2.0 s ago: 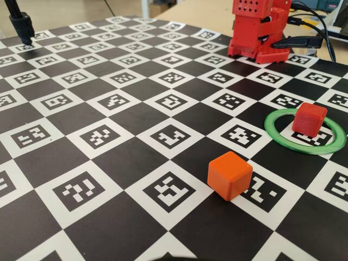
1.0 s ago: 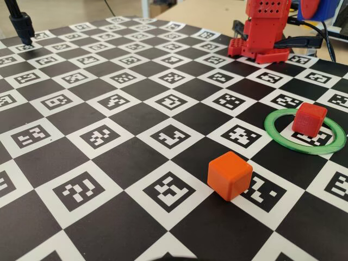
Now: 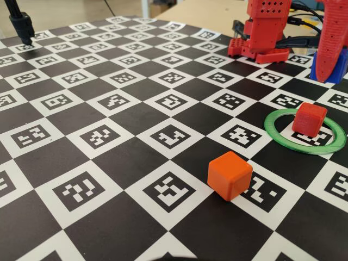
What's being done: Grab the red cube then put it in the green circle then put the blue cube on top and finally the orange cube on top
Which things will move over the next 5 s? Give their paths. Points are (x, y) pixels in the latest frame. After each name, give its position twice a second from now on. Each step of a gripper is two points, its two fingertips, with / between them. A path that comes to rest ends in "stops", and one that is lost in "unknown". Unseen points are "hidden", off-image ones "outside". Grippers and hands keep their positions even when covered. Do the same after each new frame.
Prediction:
blue cube: (330, 66) (327, 78) (318, 85) (309, 88) (315, 89) (322, 90) (320, 93) (316, 96) stops
red robot gripper: (321, 82)/(330, 69) (318, 94)/(327, 80) (308, 100)/(319, 87) (300, 102)/(312, 90) (306, 104)/(318, 91) (313, 106)/(324, 93) (311, 109)/(321, 95) (307, 111)/(318, 98) (306, 113)/(317, 99) (306, 115)/(316, 100) (302, 119)/(316, 101)

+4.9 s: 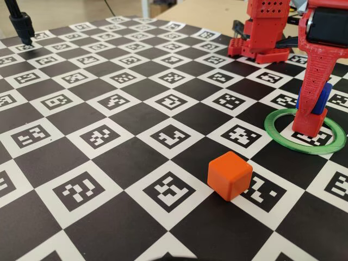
red robot gripper: (303, 118)/(316, 101) (300, 122)/(315, 102) (301, 100)/(317, 83) (318, 60)/(330, 47) (300, 70)/(315, 58) (282, 81)/(301, 69) (260, 117)/(286, 98) (226, 168)/(264, 140) (194, 184)/(242, 157) (193, 191)/(244, 164) (191, 195)/(245, 169)

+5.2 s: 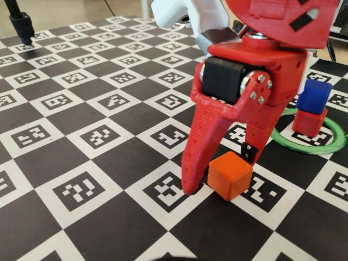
orange cube: (230, 176) (230, 176) (235, 172) (237, 159) (243, 103) (255, 54) (268, 23) (291, 20) (314, 18) (330, 29) (337, 39)
red robot gripper: (189, 194)/(245, 169) (195, 195)/(249, 171) (221, 190)/(249, 171) (223, 178)/(249, 158) (233, 119)/(254, 104) (247, 66)/(265, 55) (263, 32)/(278, 23) (287, 29)/(298, 21) (312, 28)/(318, 19) (329, 38)/(331, 29) (337, 49)/(336, 39)

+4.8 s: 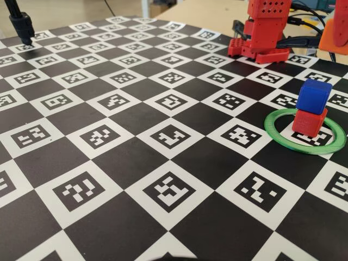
orange cube: (338, 36) (335, 43) (326, 60) (323, 67) (323, 69) (325, 70) (326, 71) stops
red robot gripper: (339, 47)/(337, 37) (335, 53)/(334, 43) (323, 70)/(327, 59) (319, 78)/(324, 66) (320, 80)/(324, 69) (323, 82)/(326, 70) (325, 83)/(327, 71) (326, 84)/(327, 71) (325, 84)/(328, 71) (321, 85)/(329, 72) (318, 85)/(330, 71)

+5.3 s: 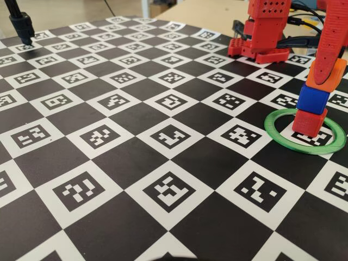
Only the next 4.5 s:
red robot gripper: (319, 84)/(332, 70) outside outside (201, 16)/(204, 16) (168, 32)/(170, 31) (174, 40)/(174, 39) (185, 50)/(183, 50) (203, 63)/(200, 64) (216, 70)/(212, 71) (220, 71)/(216, 72)

